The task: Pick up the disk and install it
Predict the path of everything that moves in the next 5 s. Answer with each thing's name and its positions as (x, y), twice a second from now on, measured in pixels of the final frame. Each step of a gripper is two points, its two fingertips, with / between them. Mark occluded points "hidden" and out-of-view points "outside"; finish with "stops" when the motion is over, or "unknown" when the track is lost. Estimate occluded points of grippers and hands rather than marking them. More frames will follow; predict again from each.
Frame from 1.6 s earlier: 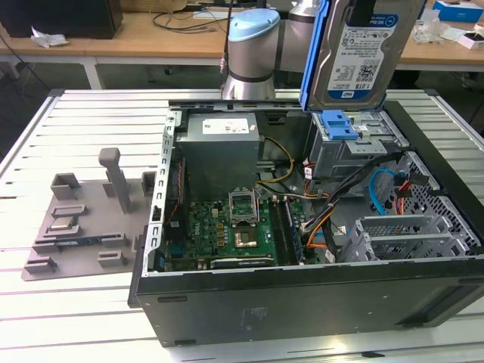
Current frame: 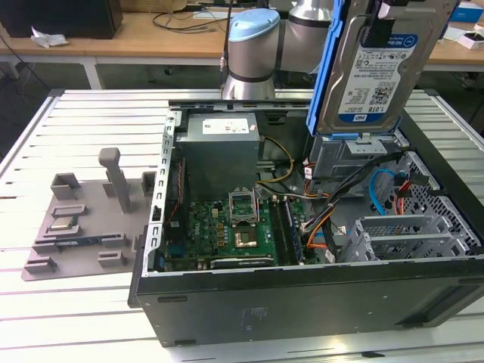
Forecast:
hard disk in blue caddy: (369, 66) (374, 71) (379, 76) (384, 81) (389, 87) (393, 93) (400, 101) (408, 112) stops
gripper: (365, 41)/(376, 53) (369, 46)/(381, 59) (373, 52)/(385, 65) (377, 57)/(390, 71) (380, 62)/(394, 77) (384, 68)/(398, 83) (391, 78)/(406, 94) (399, 88)/(415, 106) (396, 84)/(410, 103) (396, 85)/(408, 104) (397, 87)/(410, 106)

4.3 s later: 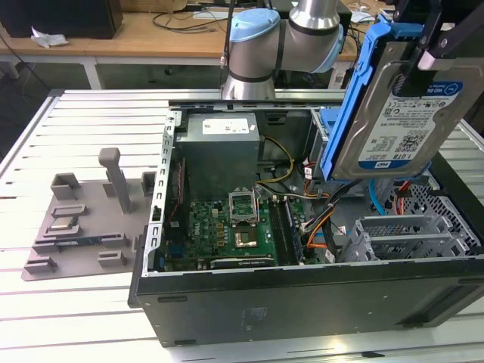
hard disk in blue caddy: (403, 107) (404, 109) (409, 113) (415, 115) (419, 117) (422, 119) (426, 122) (429, 124) (433, 127) (434, 133) (435, 139)
gripper: (395, 84)/(409, 103) (396, 86)/(408, 105) (402, 90)/(415, 109) (408, 92)/(421, 112) (413, 95)/(426, 114) (415, 97)/(429, 116) (419, 100)/(433, 119) (422, 102)/(436, 121) (426, 106)/(439, 125) (427, 111)/(441, 131) (427, 117)/(440, 136)

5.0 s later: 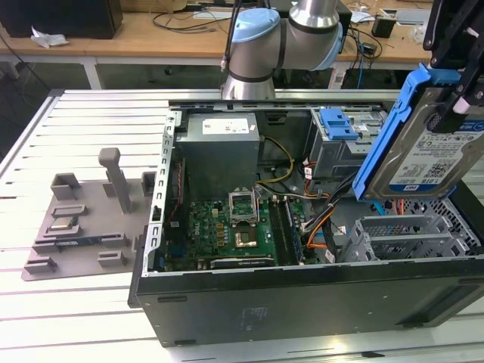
hard disk in blue caddy: (435, 139) (440, 146) (445, 153) (450, 160) (451, 162) (452, 165) (453, 167) (451, 170) (445, 174) (440, 178) (439, 180)
gripper: (427, 117)/(440, 136) (429, 122)/(442, 141) (434, 129)/(446, 148) (440, 138)/(453, 157) (445, 146)/(458, 166) (445, 147)/(458, 167) (445, 147)/(458, 167) (444, 148)/(457, 168) (436, 156)/(449, 175) (431, 157)/(443, 176) (430, 161)/(443, 179)

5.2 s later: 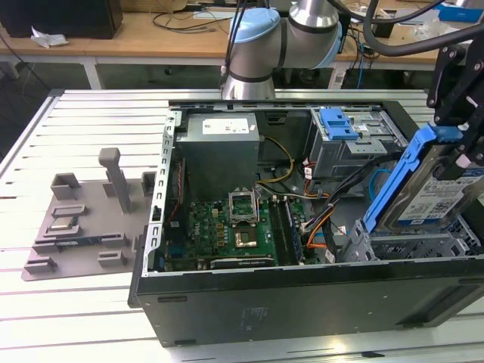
hard disk in blue caddy: (438, 181) (435, 185) (431, 190) (426, 196) (421, 202) (417, 206) (408, 216) (399, 227) (390, 238) stops
gripper: (430, 161)/(442, 180) (427, 165)/(439, 184) (422, 173)/(434, 192) (417, 179)/(428, 198) (413, 185)/(423, 204) (409, 191)/(419, 209) (408, 192)/(419, 210) (407, 189)/(420, 212) (411, 198)/(415, 204) stops

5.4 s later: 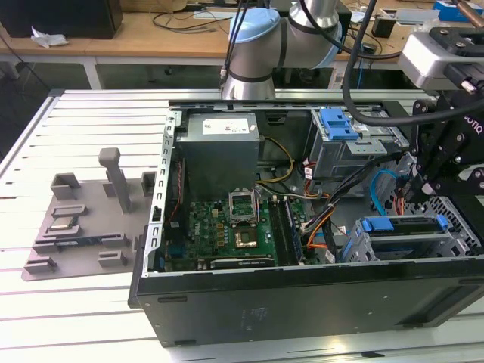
gripper: (413, 201)/(414, 201) (425, 194)/(425, 194) (425, 186)/(426, 187) (422, 176)/(422, 177) (423, 172)/(423, 173) (422, 171)/(424, 174) (418, 167)/(427, 180) (414, 172)/(423, 185) (414, 175)/(423, 189) (414, 175)/(423, 188) (417, 180)/(420, 184)

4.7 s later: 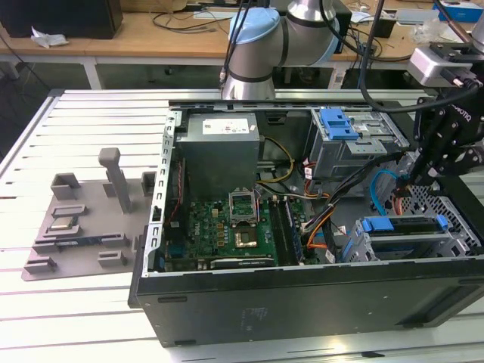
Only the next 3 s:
red and orange power cable: (402, 195) (400, 195) (398, 196) (404, 201) (407, 204) stops
gripper: (415, 177)/(422, 187) (417, 180)/(420, 184) (415, 183)/(418, 187) (424, 200)/(426, 204) (427, 211)/(430, 215) (425, 214)/(428, 218) (423, 214)/(426, 218)

